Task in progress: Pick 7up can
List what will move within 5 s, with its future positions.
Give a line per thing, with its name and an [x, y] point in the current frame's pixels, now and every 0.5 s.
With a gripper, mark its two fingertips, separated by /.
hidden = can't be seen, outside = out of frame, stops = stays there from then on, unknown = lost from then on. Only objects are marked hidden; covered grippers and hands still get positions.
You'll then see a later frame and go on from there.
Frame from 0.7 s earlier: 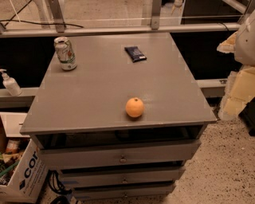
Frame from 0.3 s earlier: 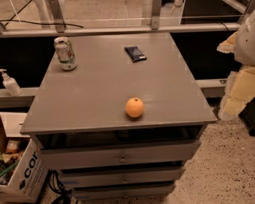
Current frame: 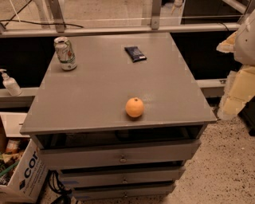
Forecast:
robot gripper: [224, 117]/[218, 48] [198, 107]/[197, 48] [173, 101]/[175, 48] [149, 97]/[155, 50] [129, 94]/[137, 51] [129, 95]/[137, 52] [122, 94]/[129, 51] [109, 90]/[116, 48] [94, 84]/[104, 45] [83, 78]/[97, 44] [76, 75]/[98, 46]

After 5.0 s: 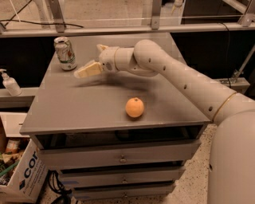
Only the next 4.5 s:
robot gripper: [76, 75]/[98, 46] [73, 72]/[96, 45] [69, 69]/[95, 44] [65, 66]/[92, 42] [59, 63]/[85, 39] [55, 62]/[79, 39] [54, 61]/[73, 43] [56, 58]/[68, 47] [59, 56]/[71, 45] [59, 54]/[71, 42]

